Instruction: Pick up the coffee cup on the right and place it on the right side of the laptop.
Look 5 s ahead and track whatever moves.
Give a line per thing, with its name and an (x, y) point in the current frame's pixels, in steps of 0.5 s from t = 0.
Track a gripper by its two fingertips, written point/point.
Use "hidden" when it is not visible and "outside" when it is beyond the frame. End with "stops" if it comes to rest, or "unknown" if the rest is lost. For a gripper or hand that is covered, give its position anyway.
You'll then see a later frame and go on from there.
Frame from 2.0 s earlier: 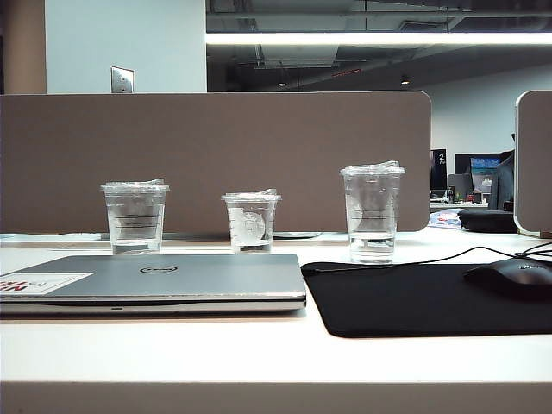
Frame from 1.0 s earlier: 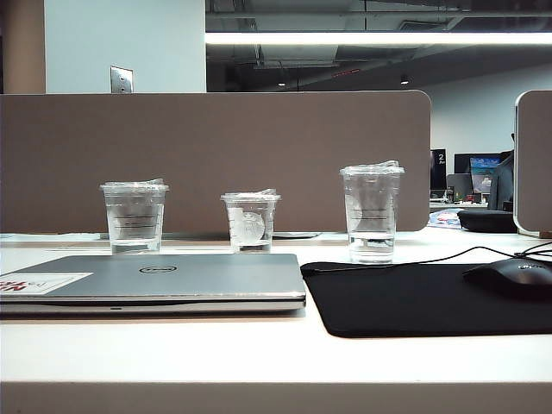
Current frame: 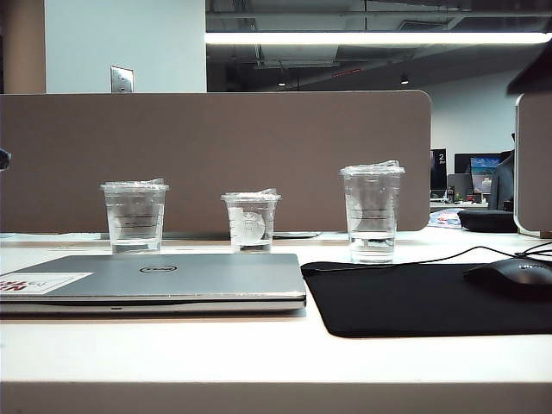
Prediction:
tall clear lidded plastic cup: (372, 213) (372, 213) (372, 213) (369, 213) (366, 212) (365, 212) (362, 212) (370, 211) (375, 178) (374, 150) (360, 176)
robot's right gripper: (521, 79)/outside (407, 175)/(454, 186) (375, 231)/(417, 235) (356, 240)/(397, 243) (349, 242)/(389, 243) (348, 233)/(389, 235) (355, 242)/(384, 244) (357, 241)/(387, 245) (365, 212)/(396, 217) (369, 174)/(401, 181) (349, 216)/(384, 224)

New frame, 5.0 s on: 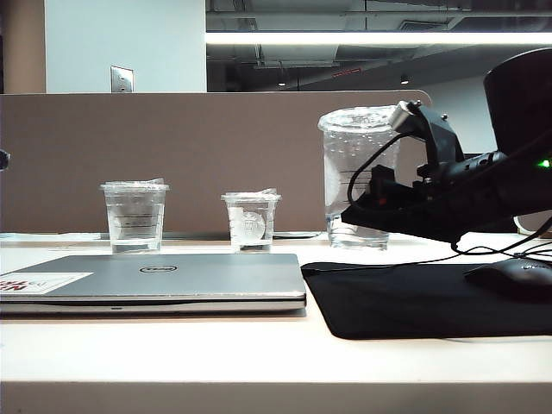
tall clear lidded plastic cup: (360, 176) (348, 203) (345, 213) (348, 219) stops
robot's left gripper: (3, 159)/(3, 159) (3, 160)/(3, 160) (3, 159)/(3, 159) (3, 159)/(3, 159) (1, 160)/(1, 160) outside outside stops
robot's right gripper: (349, 216)/(384, 224) (337, 253)/(372, 258) (329, 255)/(370, 259) (341, 260)/(393, 265) (397, 181)/(449, 195) (470, 138)/(470, 139) (537, 130)/(538, 130) (541, 126)/(541, 127) outside outside outside

